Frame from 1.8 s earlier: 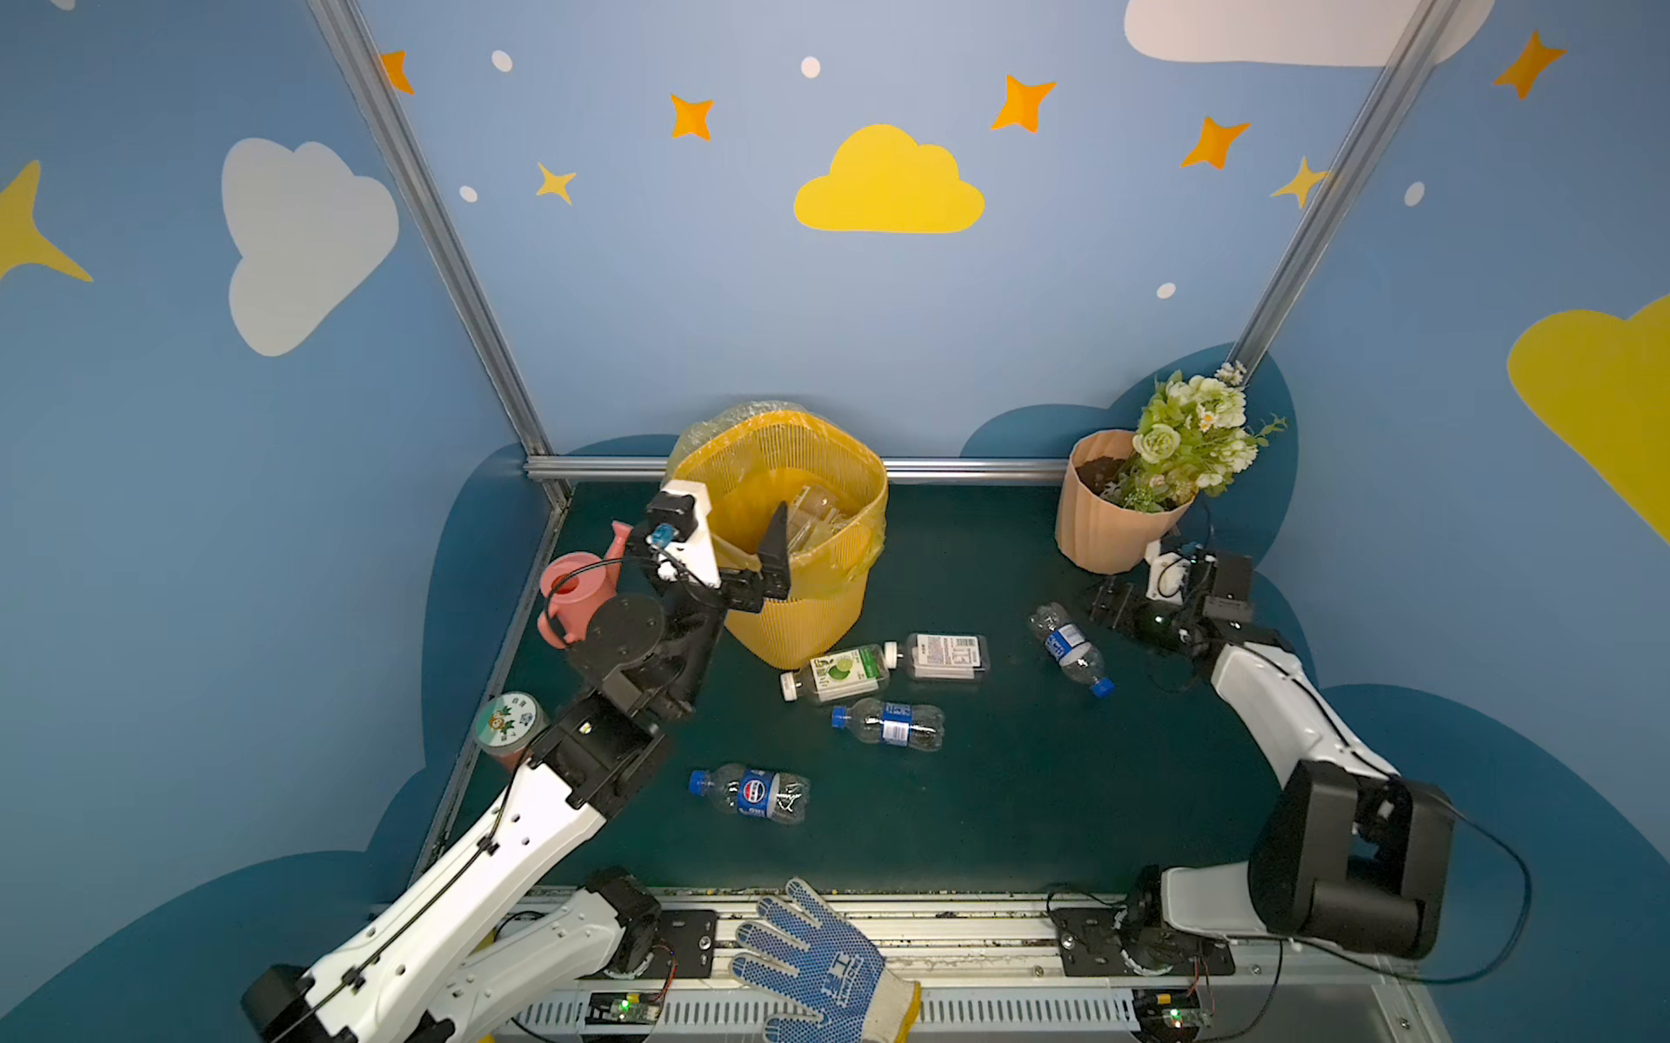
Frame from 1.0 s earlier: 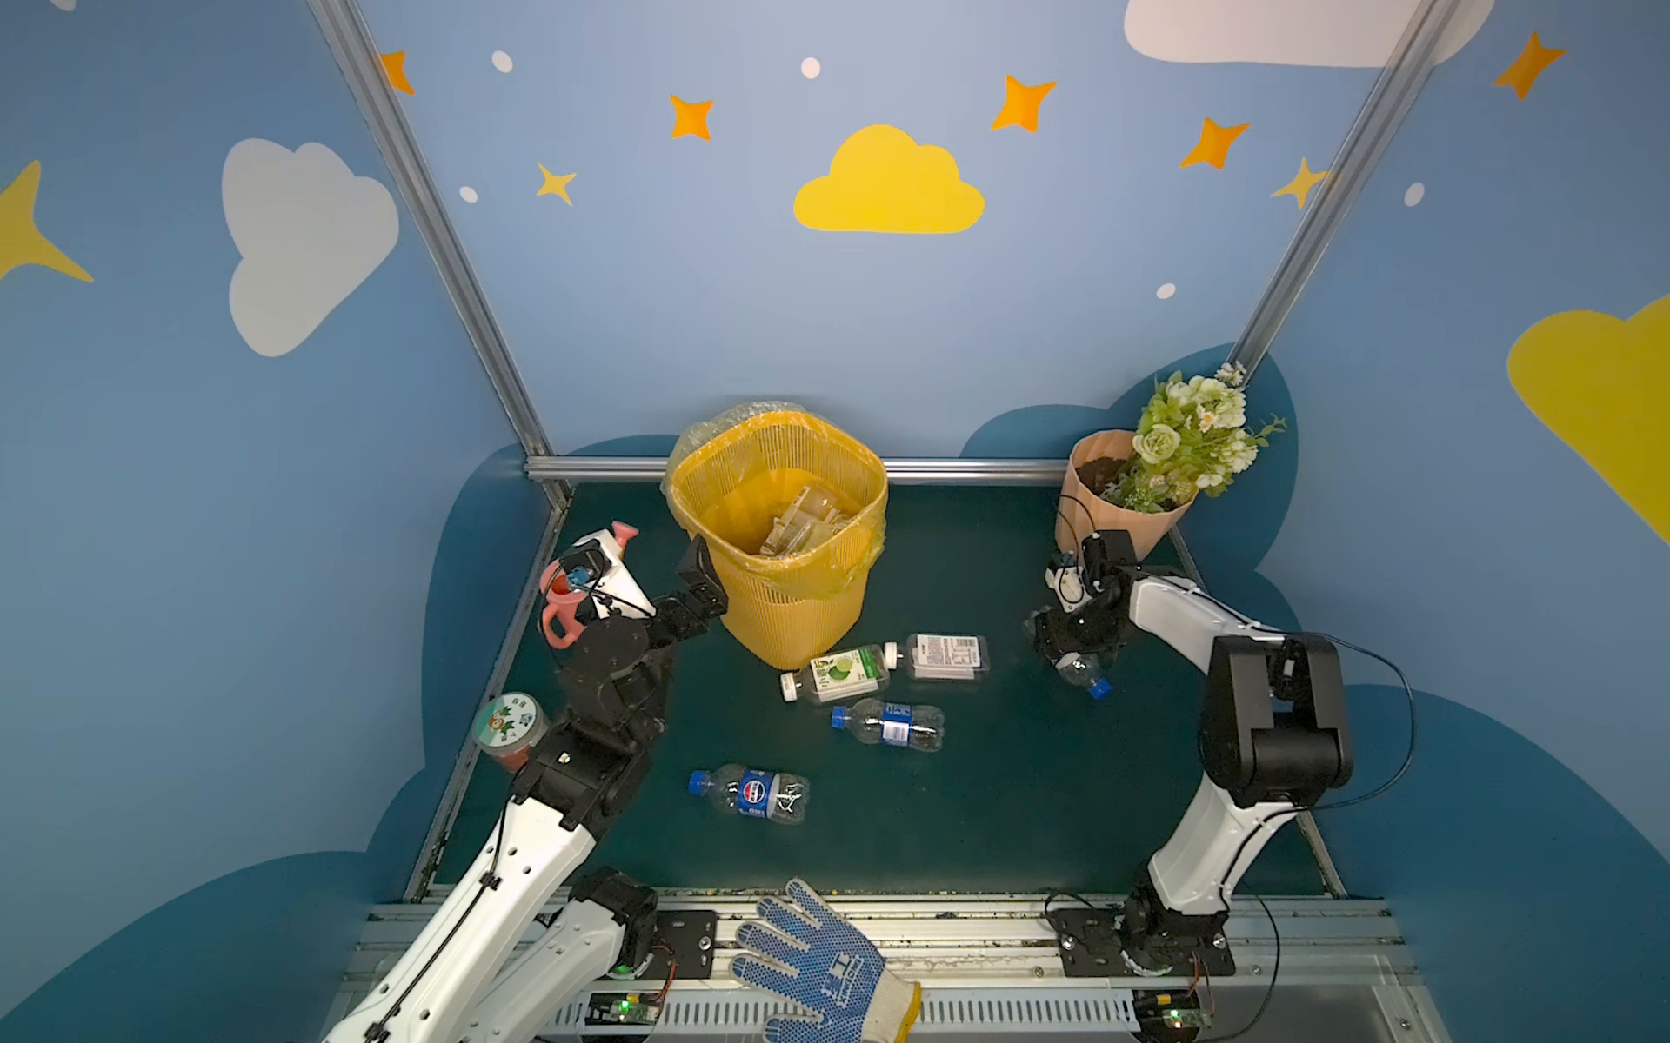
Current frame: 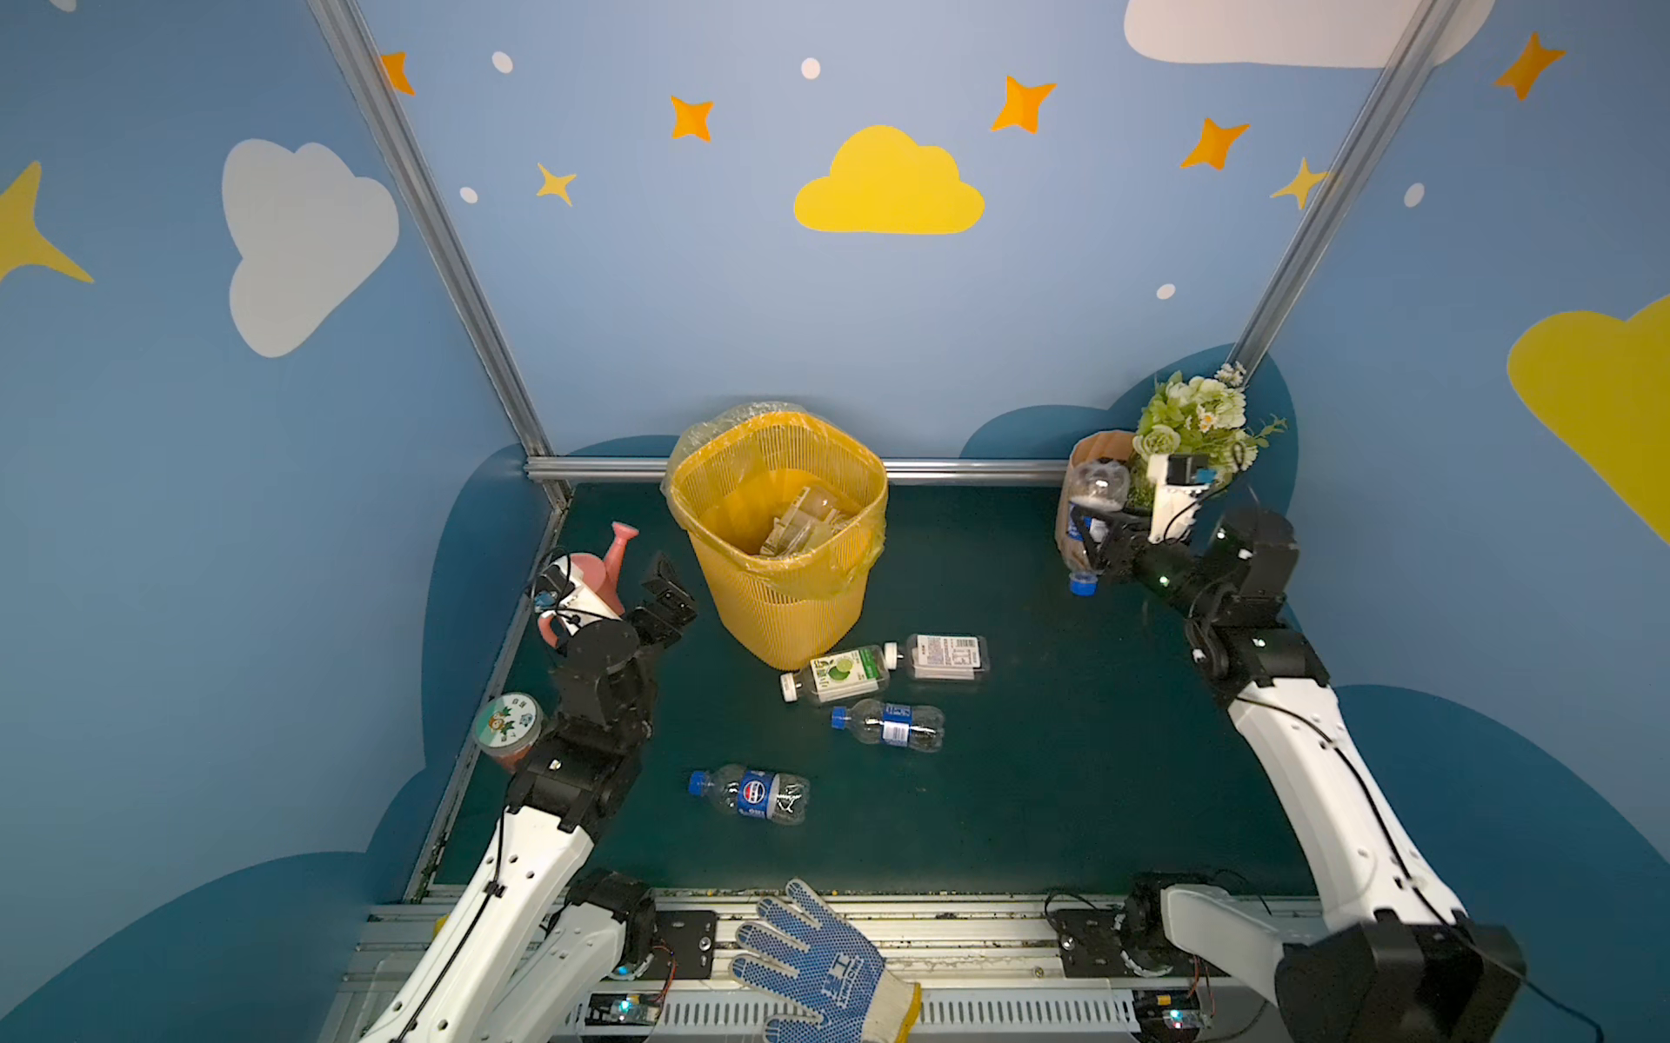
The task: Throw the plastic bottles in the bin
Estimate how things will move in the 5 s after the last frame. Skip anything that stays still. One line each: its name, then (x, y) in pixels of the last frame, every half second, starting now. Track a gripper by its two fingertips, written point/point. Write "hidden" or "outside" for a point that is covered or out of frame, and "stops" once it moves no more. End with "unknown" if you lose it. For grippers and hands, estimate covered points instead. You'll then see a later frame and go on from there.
small blue-capped water bottle: (1093, 527) (994, 404) (771, 536) (770, 550) (770, 550) (770, 550) (770, 550) (770, 550) (770, 550) (770, 550) hidden
square bottle with white label: (939, 657) (939, 657) (939, 657) (939, 657) (939, 657) (939, 657) (941, 655) (962, 623) (1018, 500) (948, 408) (742, 521)
left gripper: (621, 571)/(663, 555) (626, 581)/(668, 568) (636, 587)/(678, 570) (650, 598)/(692, 581) (664, 631)/(708, 615) (644, 630)/(684, 615) (631, 639)/(671, 626) (631, 637)/(671, 623) (634, 625)/(673, 610) (642, 611)/(682, 595) (650, 606)/(692, 590)
right gripper: (1083, 553)/(1078, 511) (994, 441)/(981, 389) (911, 437)/(912, 396) (997, 438)/(1036, 406) (959, 624)/(957, 596) (943, 667)/(950, 636) (940, 675)/(952, 640) (956, 645)/(973, 613) (1001, 533)/(1012, 498) (952, 398)/(998, 368) (899, 413)/(942, 386)

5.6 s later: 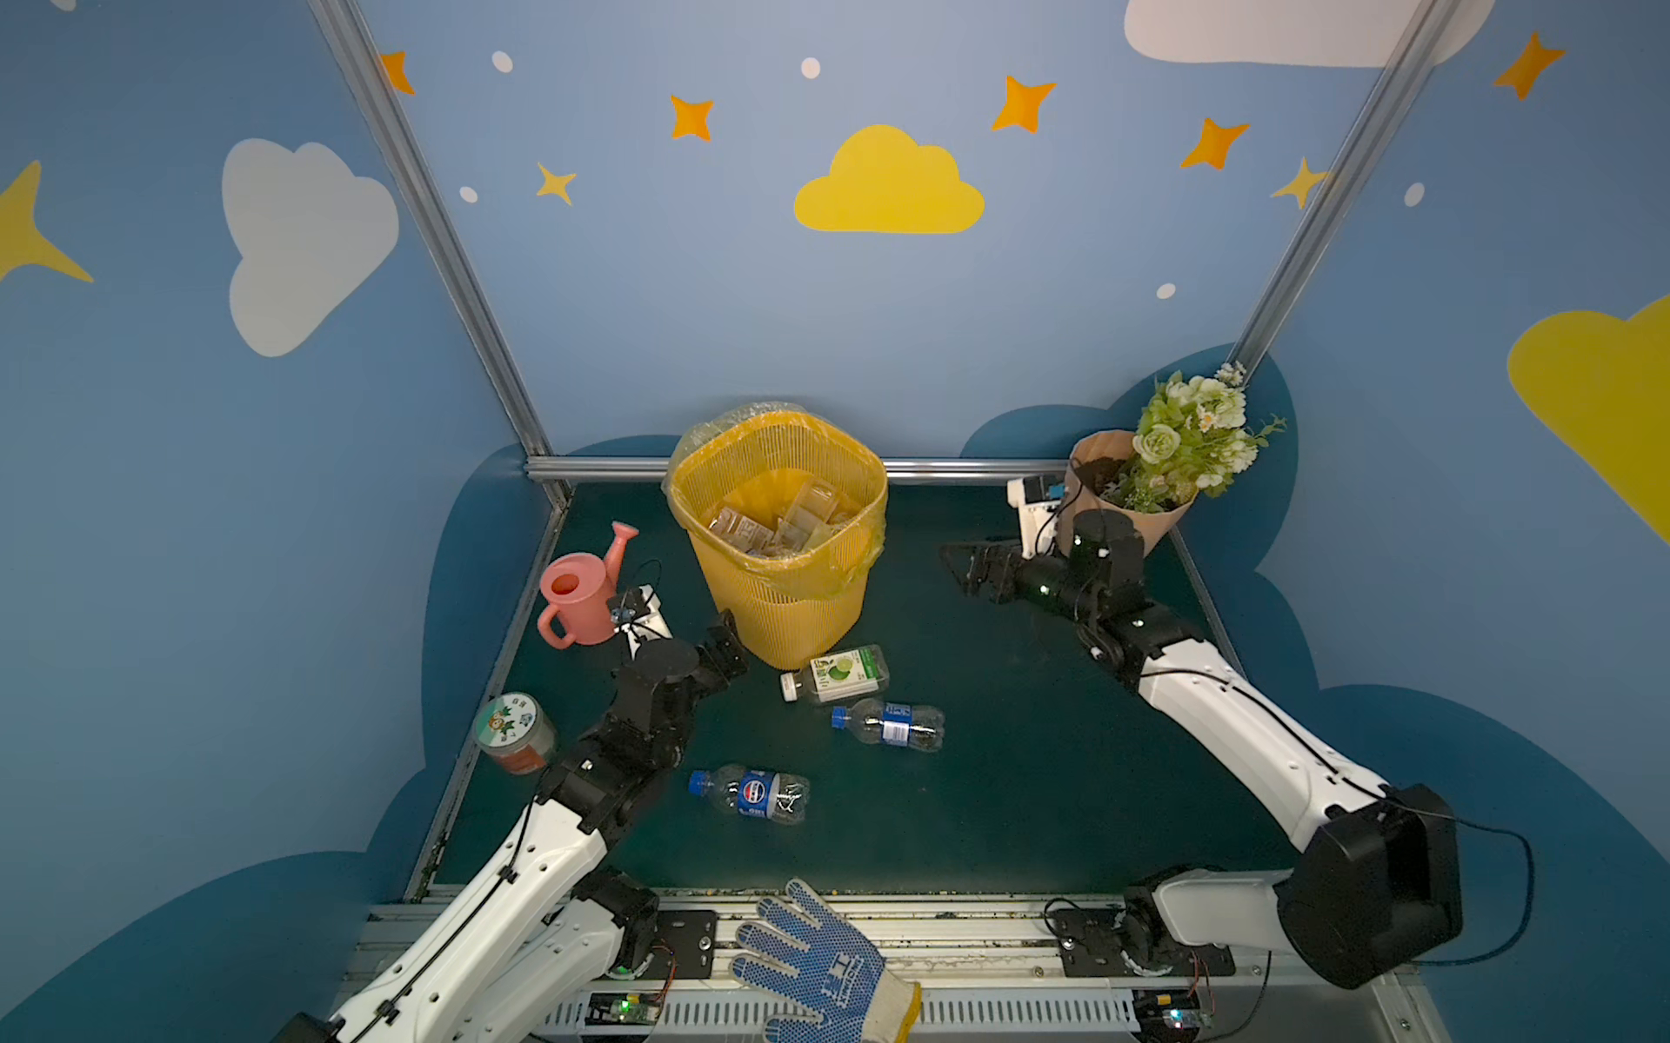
blue-capped Pepsi bottle: (751, 793) (751, 793) (755, 791) (762, 787) (763, 789) (754, 755) (756, 604) hidden hidden (759, 521) (759, 521)
left gripper: (684, 626)/(728, 610) (706, 695)/(745, 679) (716, 762)/(745, 731) (750, 813)/(774, 760) (753, 816)/(780, 763) (740, 779)/(772, 736) (732, 621)/(783, 597) (754, 472)/(828, 464) (703, 522)/(773, 512) (634, 607)/(692, 592) (602, 655)/(657, 638)
right gripper: (952, 579)/(942, 548) (971, 649)/(958, 620) (1004, 665)/(993, 634) (1019, 676)/(1009, 646) (1018, 681)/(1009, 652) (1015, 686)/(1005, 657) (1016, 683)/(1005, 654) (1014, 669)/(1003, 639) (977, 684)/(964, 654) (932, 708)/(916, 679) (907, 729)/(901, 699)

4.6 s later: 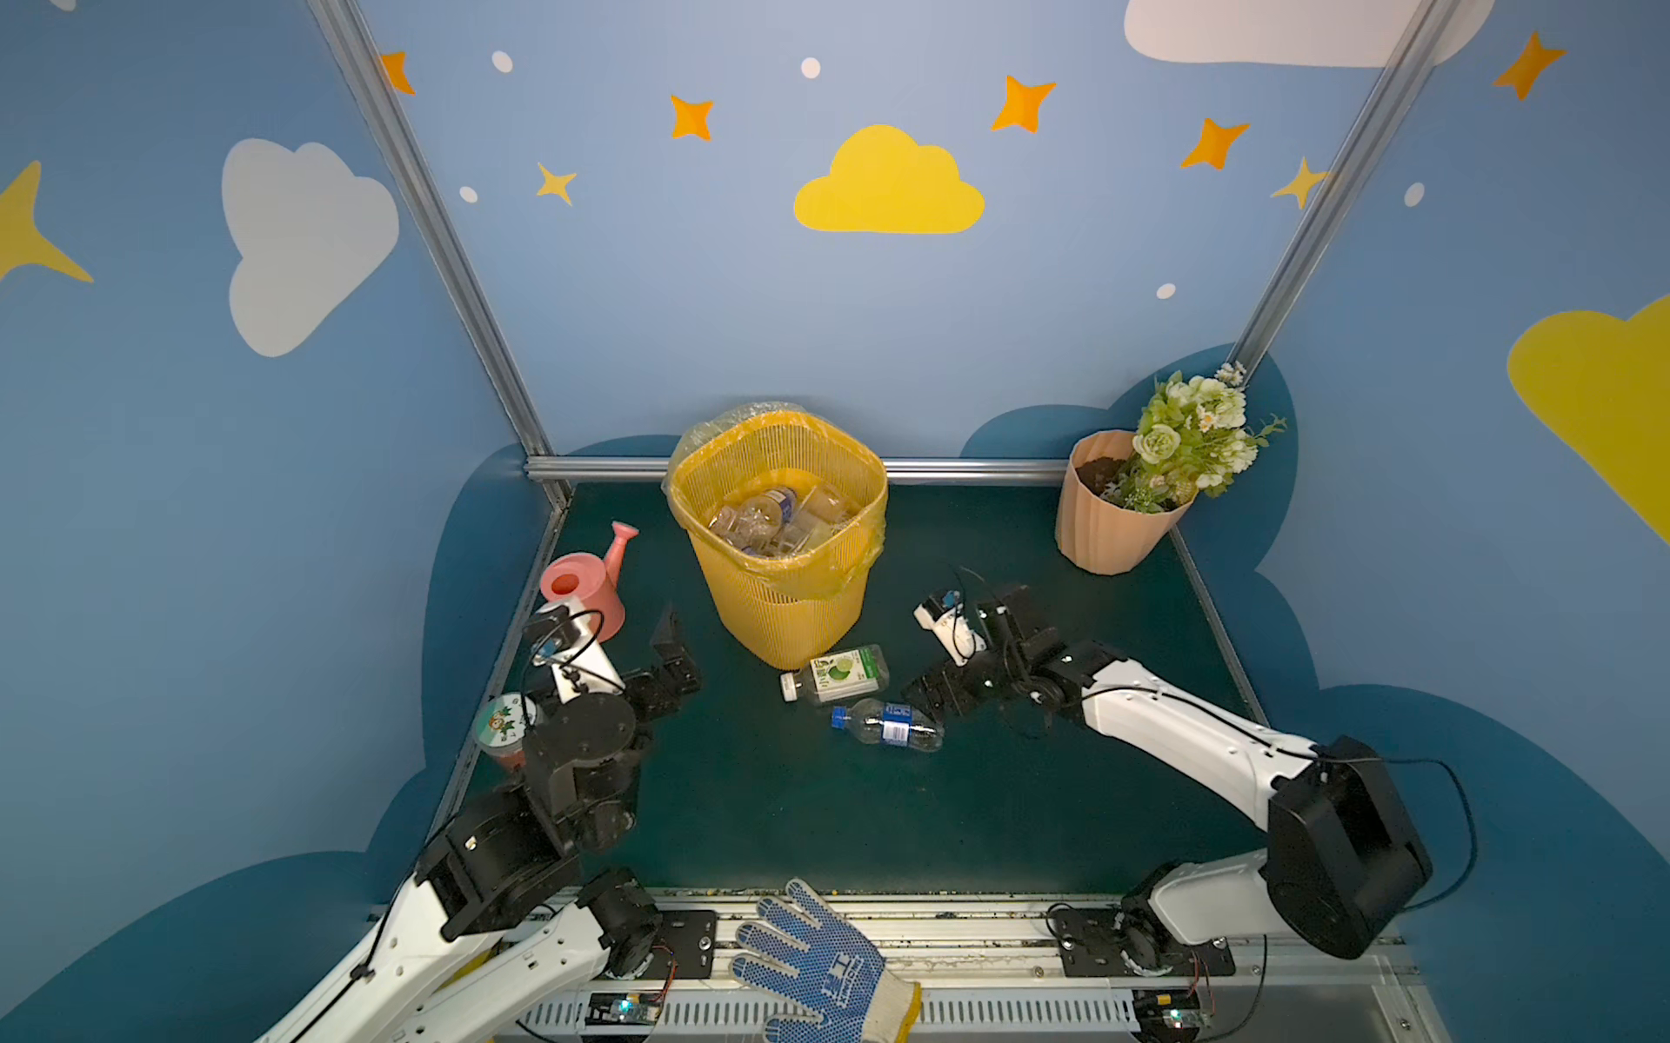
small blue-capped water bottle: (890, 722) (888, 725) (888, 727) (892, 701) (946, 639) (984, 526) (876, 494) (803, 490) stops
left gripper: (611, 621)/(668, 605) (599, 664)/(654, 647) (590, 701)/(642, 683) (592, 701)/(644, 683) (603, 700)/(653, 681) (625, 693)/(675, 676) (637, 685)/(688, 670) (642, 683)/(695, 668) (638, 698)/(688, 682) (647, 710)/(695, 694) (646, 712)/(695, 696)
right gripper: (921, 714)/(903, 691) (903, 733)/(900, 701) (888, 747)/(899, 709) (895, 723)/(912, 689) (938, 662)/(975, 638) (959, 548)/(1015, 528) (886, 471)/(936, 443) (932, 469)/(987, 421) (938, 622)/(937, 589) (911, 664)/(893, 639) (884, 680)/(866, 661)

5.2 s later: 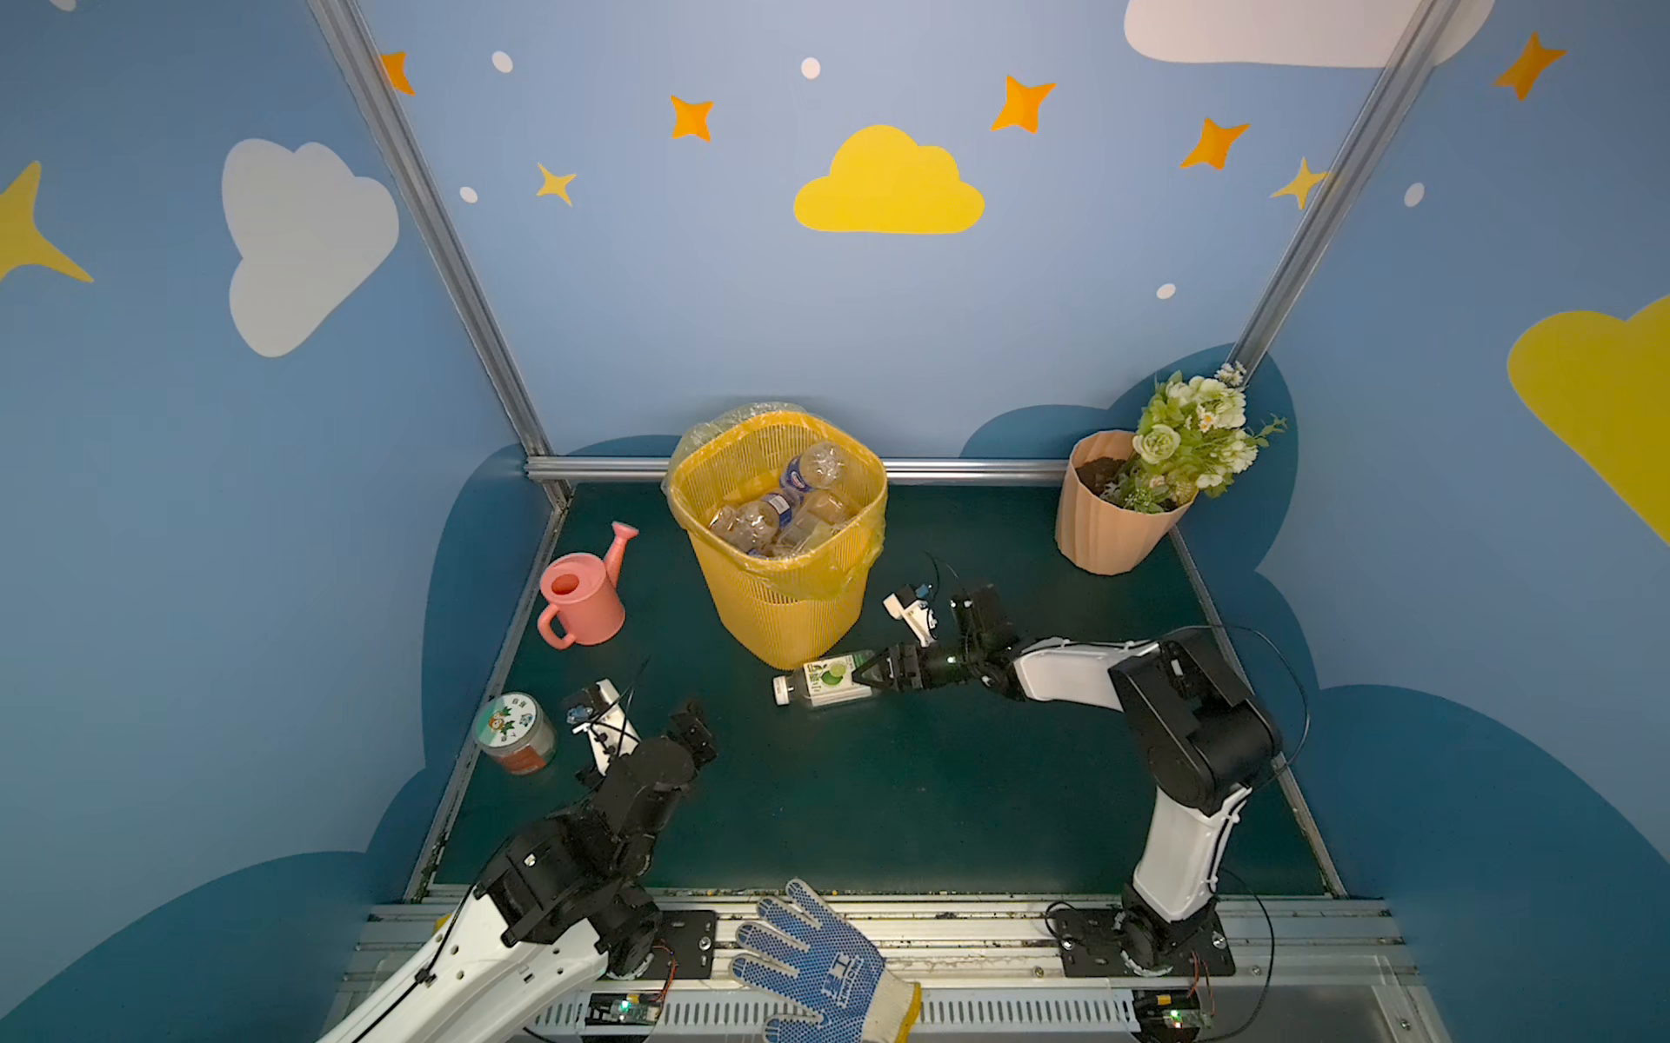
square bottle with green label: (830, 681) (806, 699) (806, 698) (804, 697) (827, 710) (866, 733) (872, 735) (872, 733) (901, 688) (967, 582) (897, 454)
right gripper: (872, 688)/(853, 673) (887, 717)/(869, 691) (853, 731)/(845, 701) (844, 732)/(843, 697) (862, 750)/(868, 711) (898, 780)/(911, 735) (864, 741)/(895, 714) (866, 761)/(892, 722) (890, 715)/(924, 683) (942, 612)/(997, 590) (871, 485)/(930, 462)

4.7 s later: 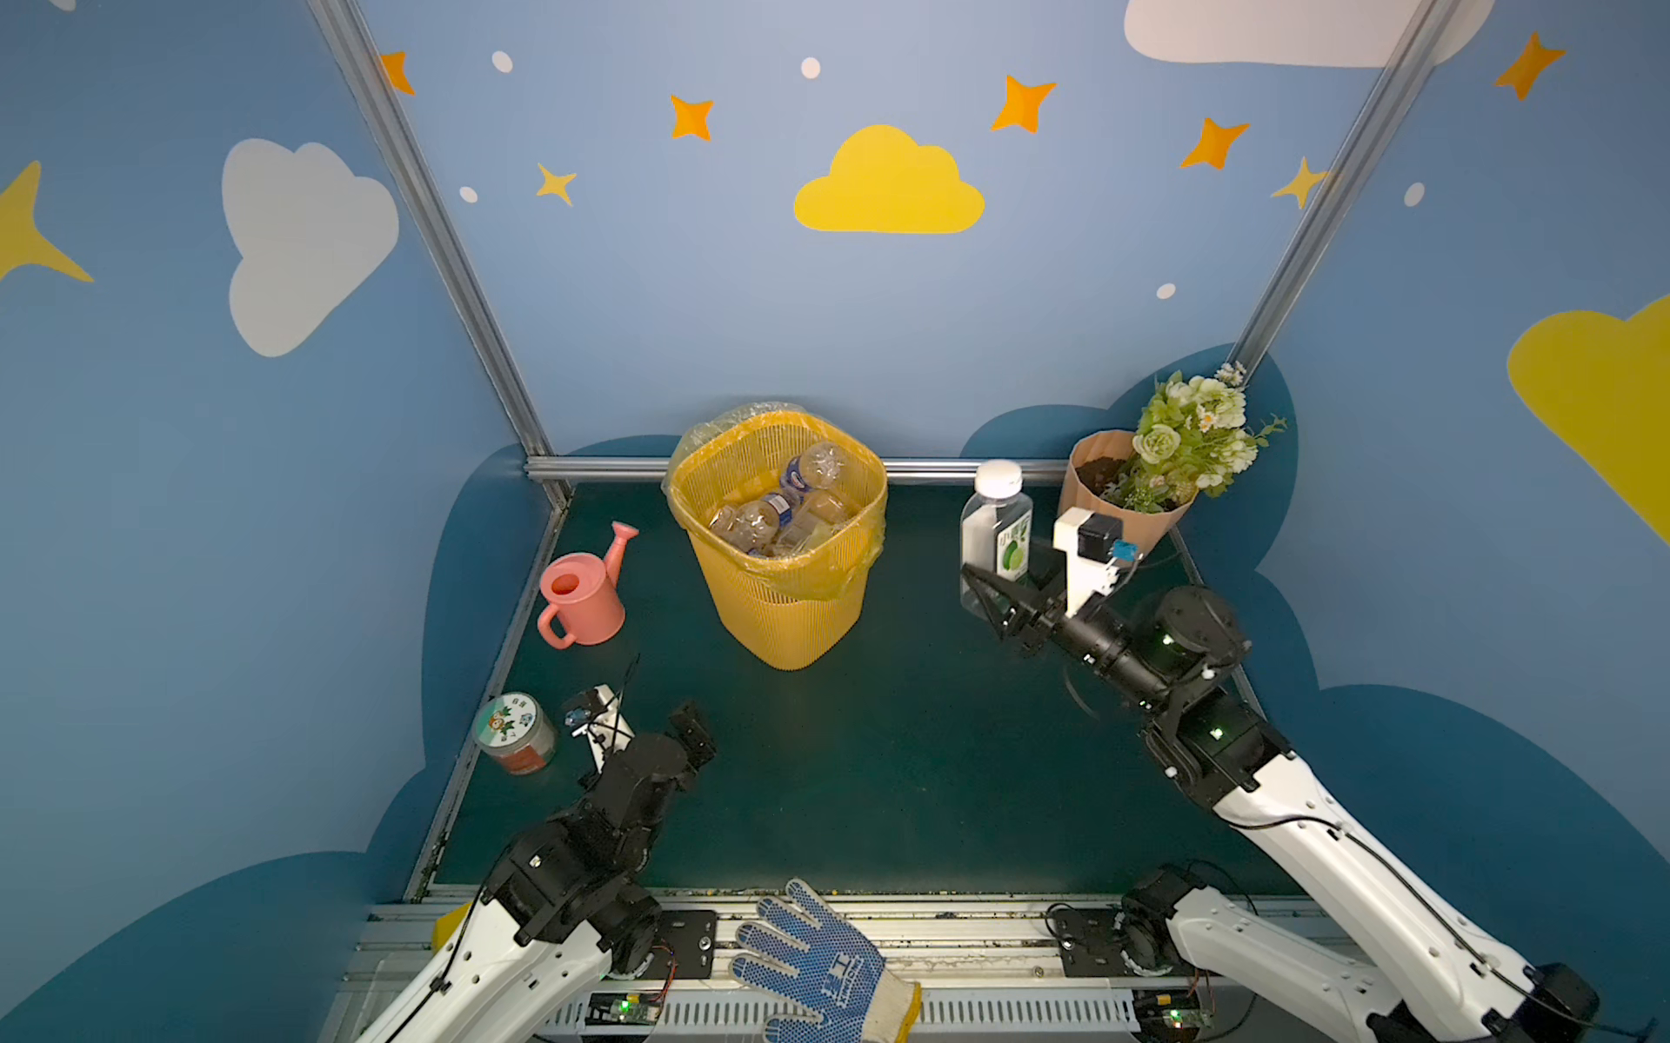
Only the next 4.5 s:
square bottle with green label: (994, 540) (832, 396) (733, 514) stops
left gripper: (642, 714)/(689, 699) (652, 712)/(699, 699) (650, 709)/(697, 694) (646, 709)/(693, 693) (629, 704)/(676, 689) (615, 697)/(676, 680) (576, 692)/(672, 664) (587, 663)/(678, 640) (596, 646)/(689, 633) (600, 644)/(692, 628)
right gripper: (963, 571)/(1026, 553) (809, 428)/(866, 402) (853, 435)/(900, 396) (933, 525)/(988, 496) (1042, 653)/(1090, 646) (1045, 653)/(1098, 649) (1049, 639)/(1106, 641) stops

